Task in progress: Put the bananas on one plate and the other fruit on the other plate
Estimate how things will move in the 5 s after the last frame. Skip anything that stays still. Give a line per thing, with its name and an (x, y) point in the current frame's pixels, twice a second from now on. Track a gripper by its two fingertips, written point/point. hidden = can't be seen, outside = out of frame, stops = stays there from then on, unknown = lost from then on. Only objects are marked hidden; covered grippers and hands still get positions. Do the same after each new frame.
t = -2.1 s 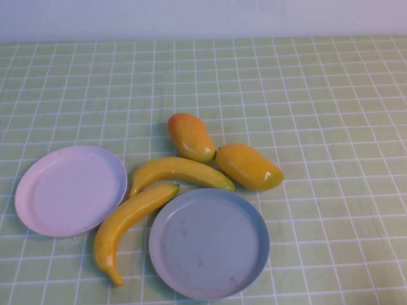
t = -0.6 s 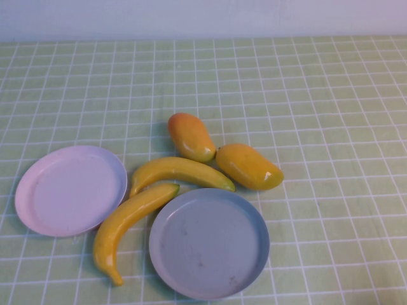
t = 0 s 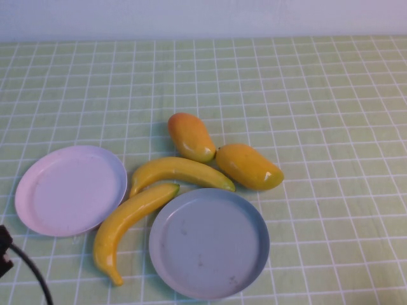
red-tipped mango: (191, 137) (191, 137) (191, 137) (191, 137) (191, 137) (190, 137) (189, 130) (169, 80) (83, 117) (39, 166) (46, 176)
robot's left gripper: (1, 240)/(1, 240) (85, 164)/(85, 164) (190, 130)/(190, 130) (170, 112)/(206, 111) (173, 130)/(209, 129) (176, 145)/(211, 143) (180, 144)/(209, 145) (162, 74)/(194, 82) (47, 129)/(84, 141) (22, 166)/(56, 175) (31, 177)/(63, 186)

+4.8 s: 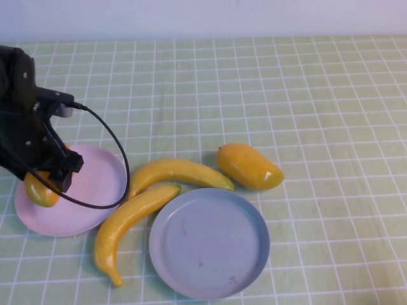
red-tipped mango: (47, 175) (43, 178) (39, 182) (35, 186) hidden hidden hidden hidden (35, 186) stops
yellow mango: (249, 166) (249, 166) (249, 166) (249, 166) (250, 166) (251, 166) (252, 165) (252, 164) (241, 122) (115, 135) (85, 169)
robot's left gripper: (31, 177)/(63, 186) (27, 174)/(66, 185) (105, 131)/(125, 153) (236, 116)/(231, 152) (257, 138)/(249, 171) (257, 153)/(248, 184) (257, 155)/(249, 186) (259, 154)/(253, 182) (259, 100)/(278, 124) (96, 125)/(127, 138) (65, 169)/(96, 179)

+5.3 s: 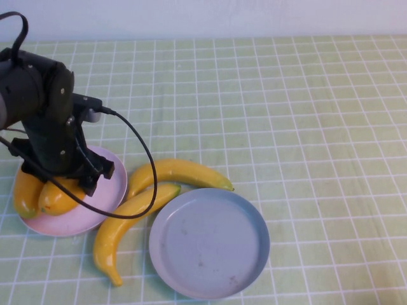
yellow mango: (67, 189) (81, 194) (97, 195) stops
robot's left gripper: (58, 182)/(89, 190) (50, 169)/(91, 178) (66, 140)/(67, 140) (0, 177)/(1, 177) outside outside outside outside stops

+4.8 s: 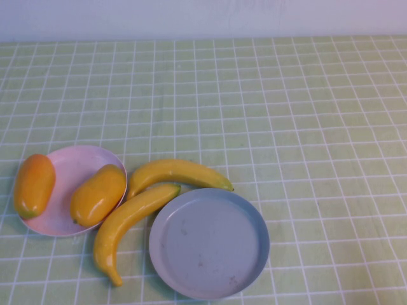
yellow banana: (177, 174) (177, 174) (177, 174) (177, 174) (178, 174) (178, 173) (179, 172) (196, 183) (217, 198) (233, 213) (230, 226)
robot's right gripper: outside outside outside (253, 206)/(254, 204) (191, 177)/(199, 154) (183, 178)/(188, 155) (187, 181)/(191, 163) (187, 157)/(196, 142) (227, 160)/(247, 155) (232, 228)/(252, 223) (231, 240)/(252, 235)

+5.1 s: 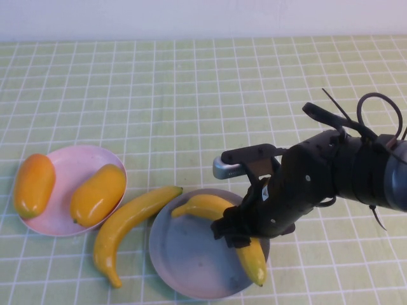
yellow banana: (125, 226) (125, 226) (125, 226) (125, 226) (125, 226) (125, 227) (122, 221) (131, 193) (162, 164) (201, 231) (202, 248)
blue-grey plate: (209, 243) (209, 243) (209, 243) (209, 243) (210, 243) (212, 245) (216, 251) stops
robot's right gripper: (230, 241)/(254, 234) (228, 221)/(249, 200) (161, 211)/(159, 179) (132, 223)/(126, 195) (138, 224)/(132, 198) (140, 226)/(135, 200) (140, 221)/(137, 203) (144, 190)/(140, 171) (181, 174)/(201, 165) (205, 248)/(227, 243) (207, 262)/(230, 257)

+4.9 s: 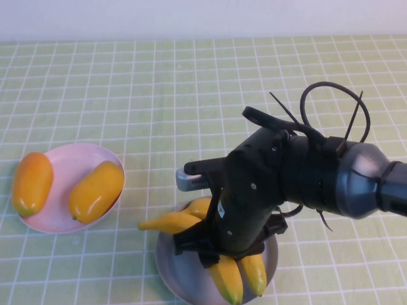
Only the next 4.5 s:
yellow banana: (201, 247) (205, 254) stops
robot's right gripper: (207, 261)/(228, 256) (203, 255)/(234, 248) (296, 212)/(297, 211) (351, 235)/(351, 235) (384, 228)/(384, 228) outside outside outside outside outside

